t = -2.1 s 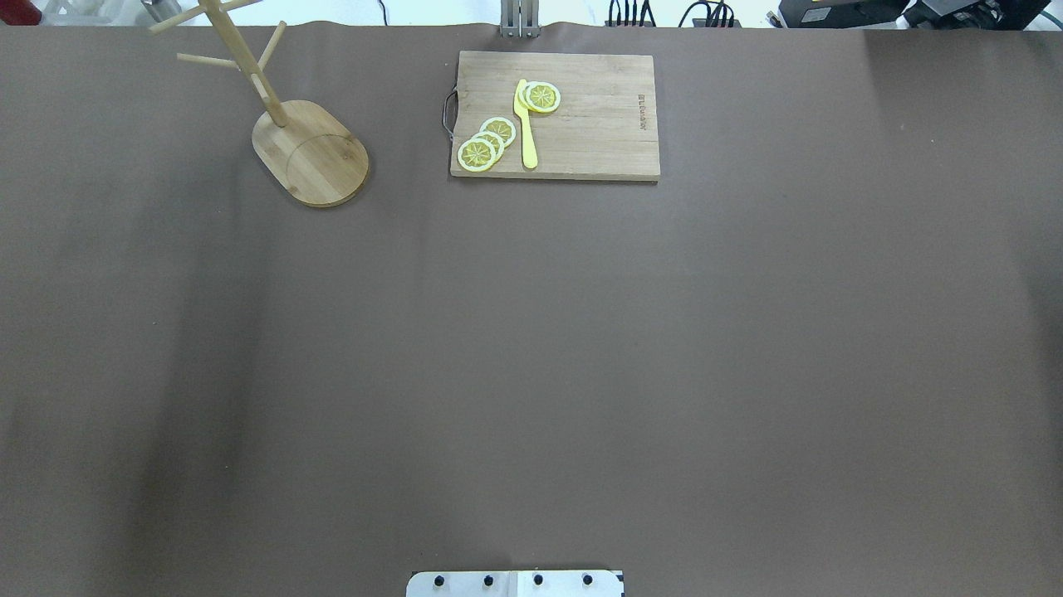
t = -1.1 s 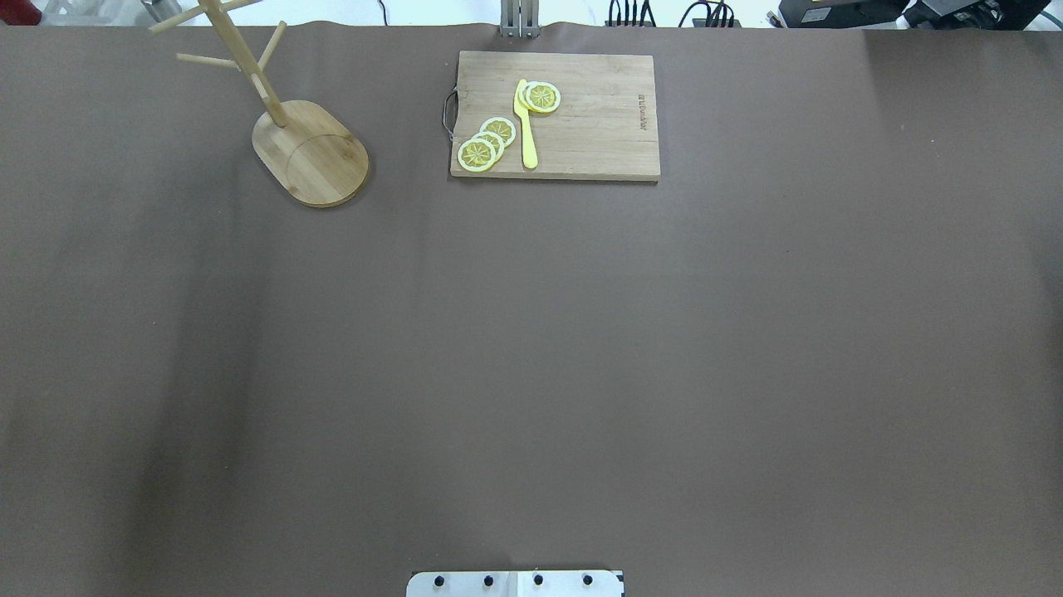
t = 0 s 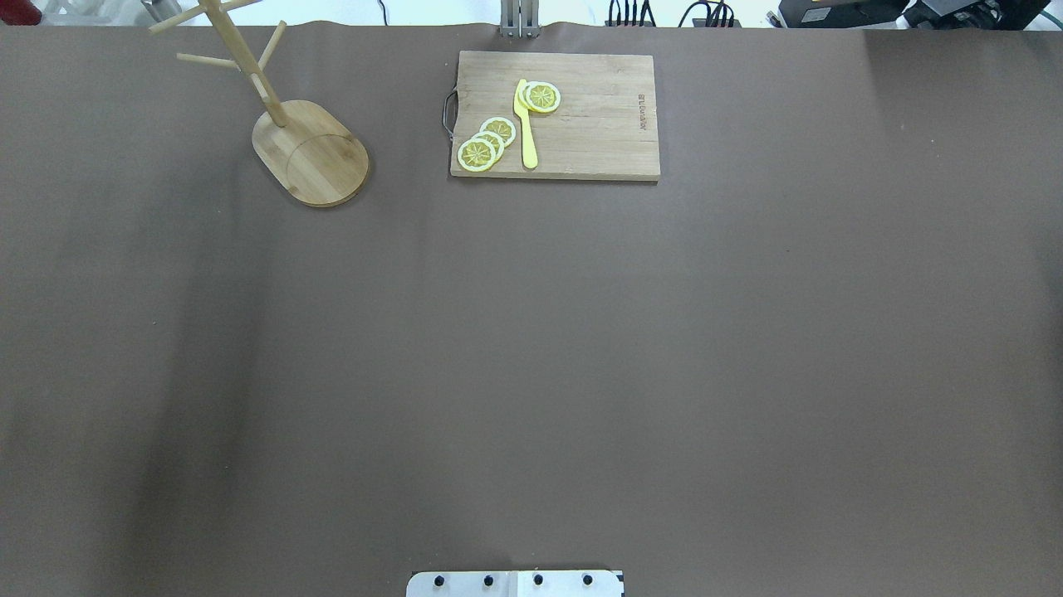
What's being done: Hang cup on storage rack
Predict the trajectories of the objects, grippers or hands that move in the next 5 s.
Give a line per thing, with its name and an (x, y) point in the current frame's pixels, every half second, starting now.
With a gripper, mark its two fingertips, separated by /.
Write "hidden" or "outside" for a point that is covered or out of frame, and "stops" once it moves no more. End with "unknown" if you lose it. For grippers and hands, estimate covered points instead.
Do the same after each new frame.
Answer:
blue cup with yellow interior: hidden hidden (1026, 222) (906, 238) (740, 266) (607, 302) (543, 332) (513, 337) stops
robot's right gripper: outside outside outside (948, 226)/(950, 226) (759, 257)/(762, 258) (639, 299)/(642, 299) (572, 332)/(576, 333) (546, 334)/(549, 335) (538, 336)/(554, 338) (520, 313)/(580, 322) (606, 259)/(670, 275)

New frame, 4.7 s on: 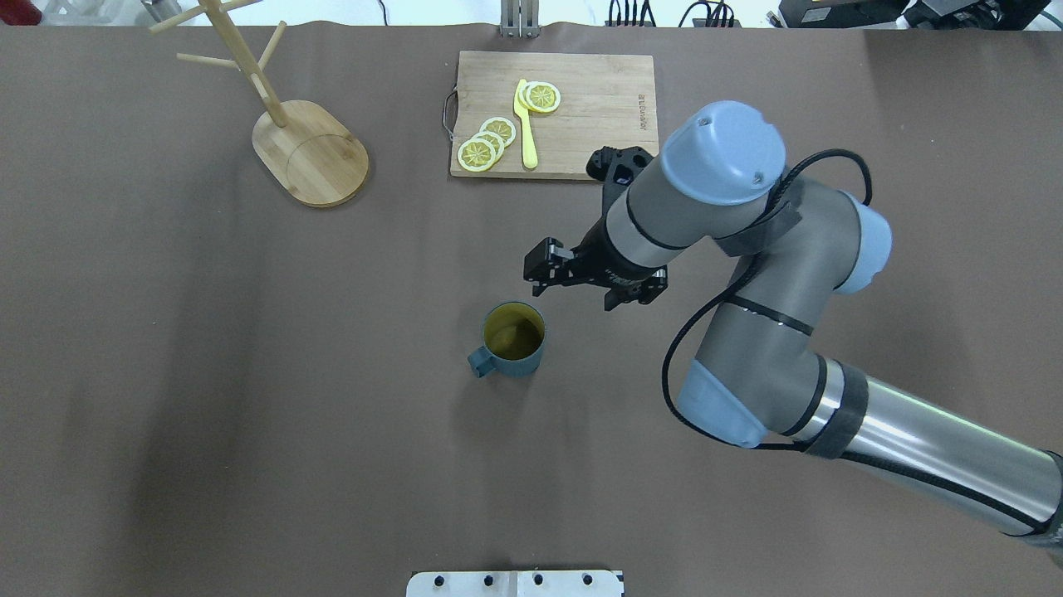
blue cup with yellow interior: (512, 340) (512, 340) (512, 340) (512, 340) (512, 340) (512, 340) (512, 340) (512, 340) (512, 340) (507, 328) (507, 301)
robot's left gripper: outside outside/(5, 240) (147, 203)/(174, 235) (267, 239)/(295, 280) (316, 273)/(346, 314) (367, 313)/(401, 355) (428, 345)/(466, 388) (454, 346)/(490, 385) (471, 350)/(493, 373) (482, 352)/(491, 361) (481, 333)/(491, 341)
robot's right gripper: (538, 291)/(603, 303) (643, 250)/(706, 266) (755, 234)/(817, 244) (874, 227)/(932, 228) (948, 218)/(1003, 216) (977, 225)/(1032, 222) (990, 229)/(1045, 226) (993, 232)/(1048, 228) (995, 231)/(1050, 228) (997, 232)/(1052, 228) (1007, 228)/(1061, 225)

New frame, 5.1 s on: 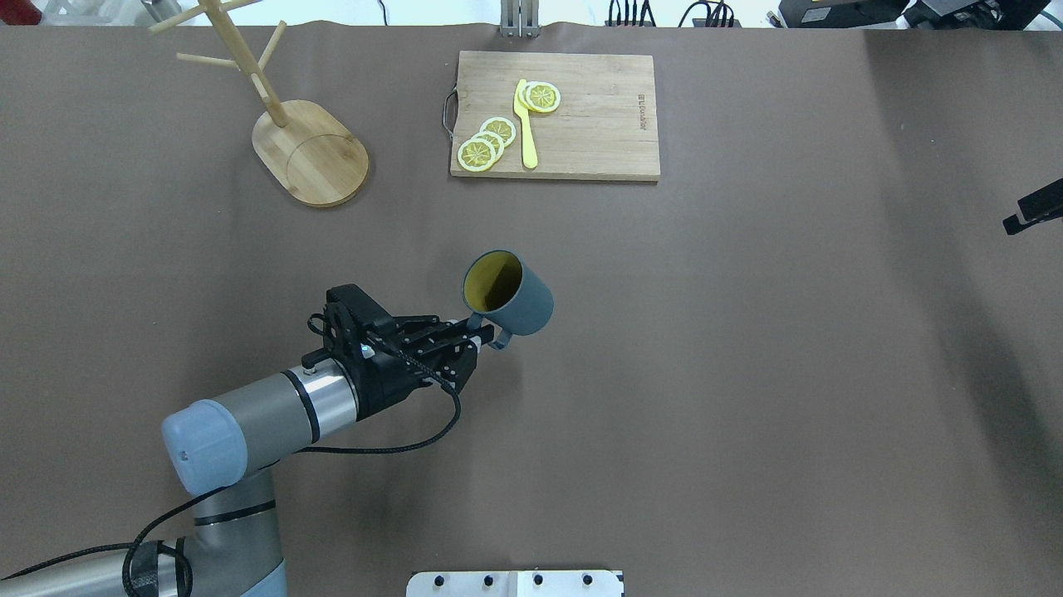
blue cup with yellow interior: (508, 295) (474, 215) (425, 135) (393, 92) (369, 42) (341, 8) (323, 2) (310, 0) (298, 3) (286, 4) (274, 10)
robot's left gripper: (479, 322)/(489, 330) (449, 246)/(458, 249) (401, 169)/(408, 165) (363, 119)/(366, 109) (351, 72)/(351, 58) (318, 28)/(312, 11) (299, 6)/outside outside (276, 9)/outside (264, 11)/outside (252, 22)/(242, 6)
robot's right gripper: (1012, 226)/outside (1045, 222)/outside (1055, 223)/outside (1057, 223)/outside (1058, 225)/outside (1058, 224)/outside (1058, 224)/outside (1061, 220)/outside stops

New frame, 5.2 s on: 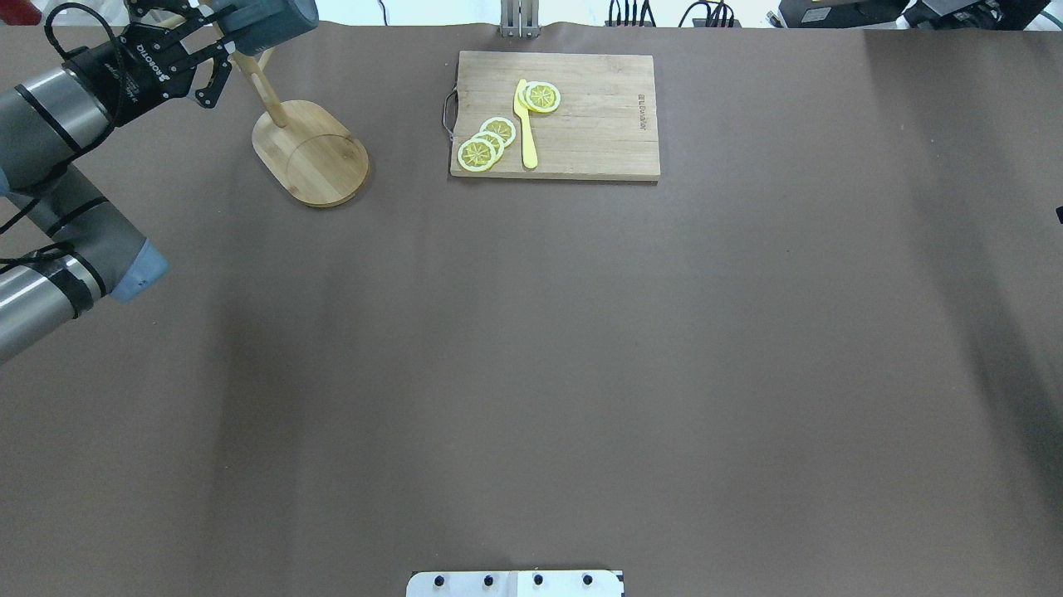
robot's left gripper: (247, 27)/(236, 11) (243, 30)/(233, 14) (243, 44)/(221, 9) (229, 51)/outside (173, 97)/(140, 26) (77, 95)/(60, 36) outside outside outside outside outside
robot's right gripper: outside outside (1061, 211)/outside (1061, 209)/outside (1061, 209)/outside outside outside outside outside outside outside

